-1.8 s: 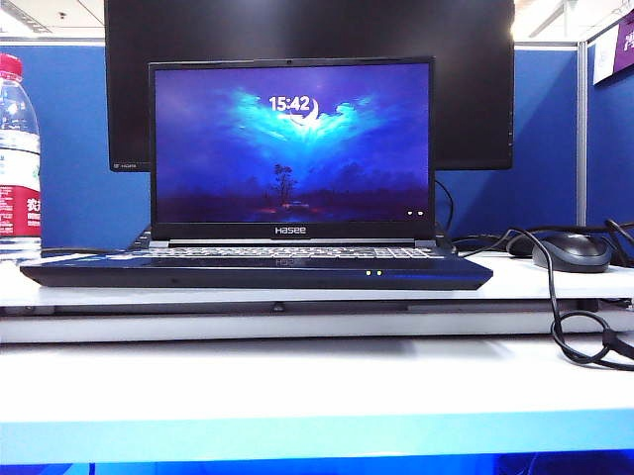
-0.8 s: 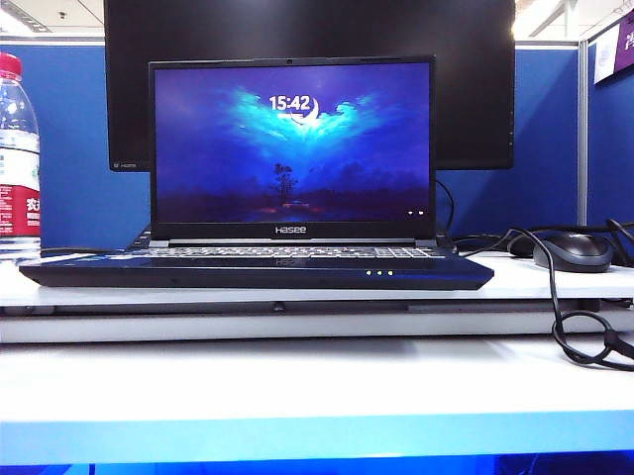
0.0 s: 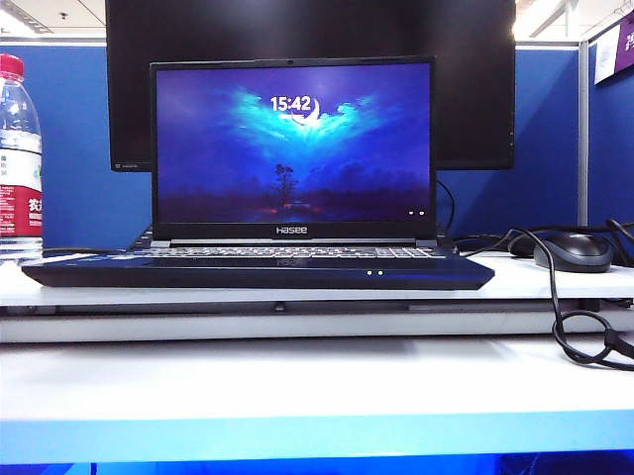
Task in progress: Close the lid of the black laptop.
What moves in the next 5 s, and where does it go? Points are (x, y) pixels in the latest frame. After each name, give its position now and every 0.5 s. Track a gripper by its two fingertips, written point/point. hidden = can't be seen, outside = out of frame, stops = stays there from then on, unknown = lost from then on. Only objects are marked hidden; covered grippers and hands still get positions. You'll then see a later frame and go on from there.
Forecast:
robot's left gripper: outside (175, 16)/(176, 14) (216, 234)/(217, 233) (222, 231)/(224, 230) (228, 236)/(229, 235) (239, 275)/(240, 274) (244, 273)/(244, 272) (240, 275)/(241, 274) stops
robot's right gripper: outside outside outside (467, 31)/(467, 31) (464, 47)/(464, 47) (459, 49)/(459, 49) (441, 71)/(441, 71) (427, 73)/(427, 73) (421, 72)/(421, 72) (408, 71)/(408, 71) (409, 84)/(409, 84)

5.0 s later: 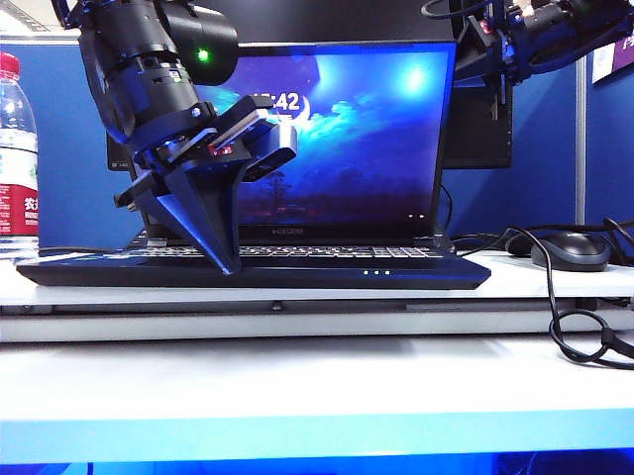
black laptop: (277, 168) (275, 172) (274, 173) (273, 176) (272, 179) (271, 181) (269, 191) (268, 201) (265, 221) (262, 249) (260, 267)
robot's left gripper: (239, 275)/(240, 275) (257, 265)/(258, 265) (310, 119)/(310, 117) outside (218, 5)/(218, 4) (213, 94)/(213, 94) (195, 121)/(196, 121) (189, 131)/(190, 131) (182, 158)/(183, 157) (173, 198)/(174, 198) (174, 199)/(175, 198)
robot's right gripper: (409, 84)/(409, 84) (401, 89)/(401, 89) (401, 88)/(401, 88) (388, 92)/(388, 92) (380, 99)/(380, 99) (382, 102)/(382, 102) (390, 126)/(390, 126) (389, 141)/(389, 141) (388, 160)/(388, 160) (412, 189)/(412, 189) (413, 195)/(413, 195)

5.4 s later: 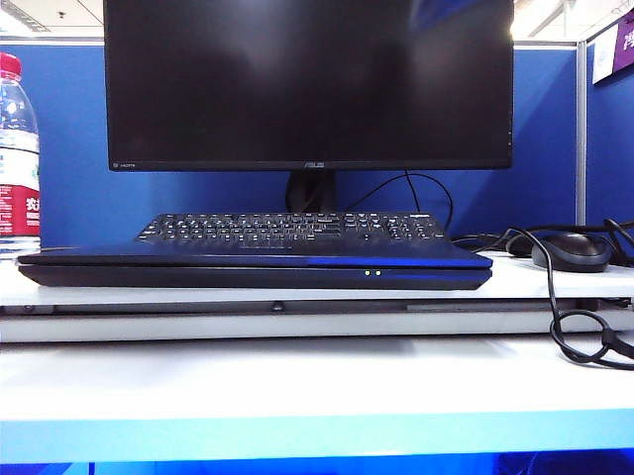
robot's right gripper: (407, 2)/(407, 2) outside outside outside outside outside outside outside outside outside outside

